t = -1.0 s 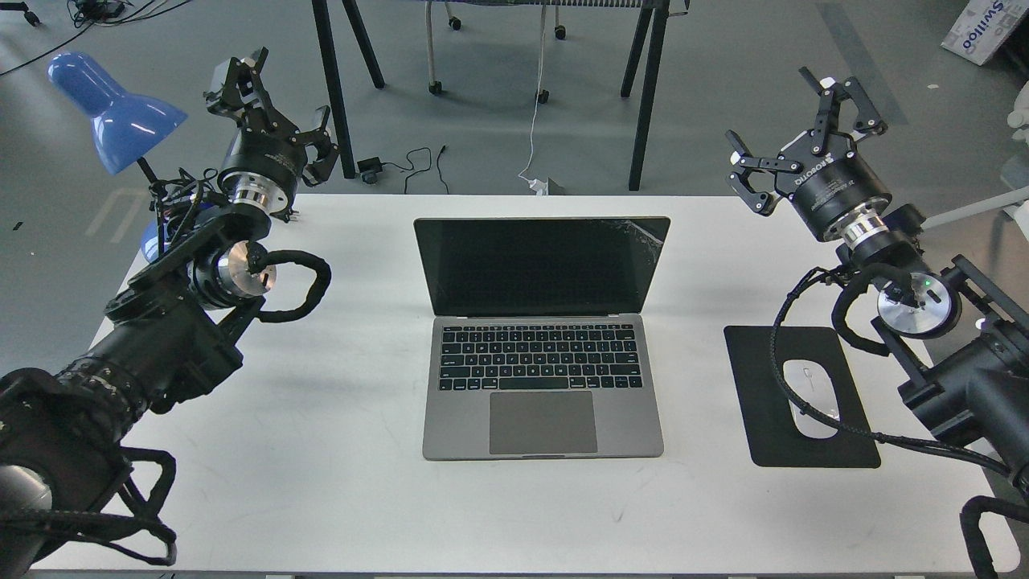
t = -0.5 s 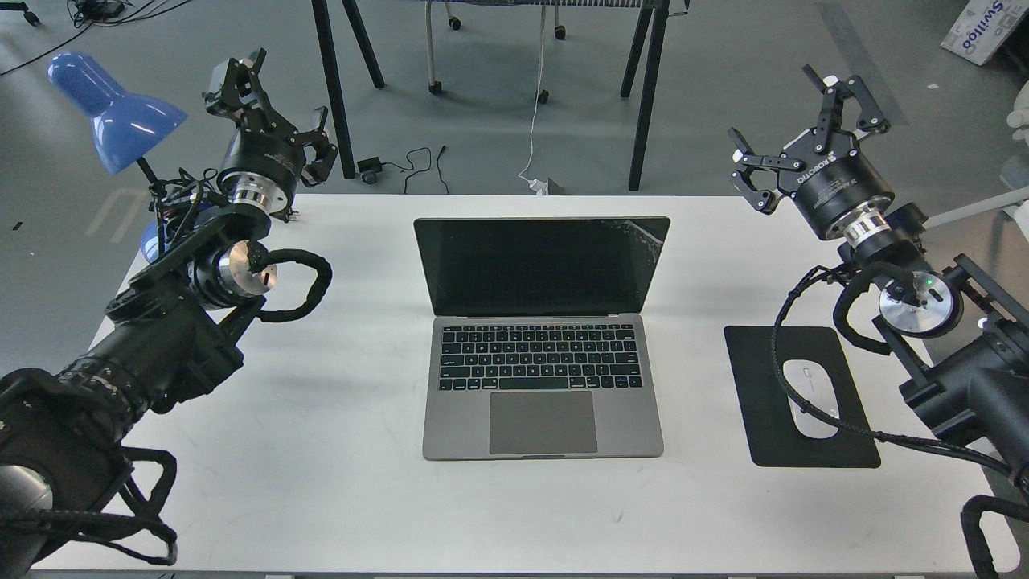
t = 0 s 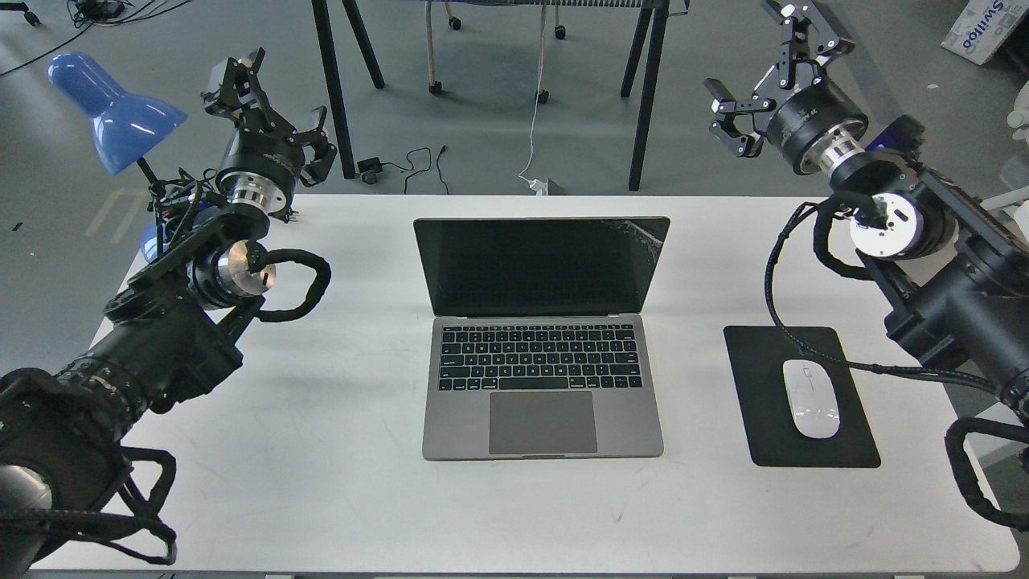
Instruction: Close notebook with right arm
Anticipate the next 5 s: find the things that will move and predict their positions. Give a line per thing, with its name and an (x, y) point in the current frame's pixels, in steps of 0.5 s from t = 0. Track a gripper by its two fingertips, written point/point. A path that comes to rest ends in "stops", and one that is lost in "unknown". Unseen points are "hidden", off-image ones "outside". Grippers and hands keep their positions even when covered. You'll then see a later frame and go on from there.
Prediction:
grey laptop: (542, 338) (542, 338) (542, 338) (542, 340) (543, 351) (543, 370) (543, 386) stops
robot's right gripper: (766, 3)/(712, 76) (668, 18)/(641, 92) (612, 59)/(607, 129) (579, 112)/(593, 173) (542, 149)/(563, 208) (531, 201)/(559, 255) (530, 287)/(561, 338) (552, 343)/(589, 386) (579, 363)/(618, 402) (571, 323)/(606, 365) (699, 25)/(678, 101)

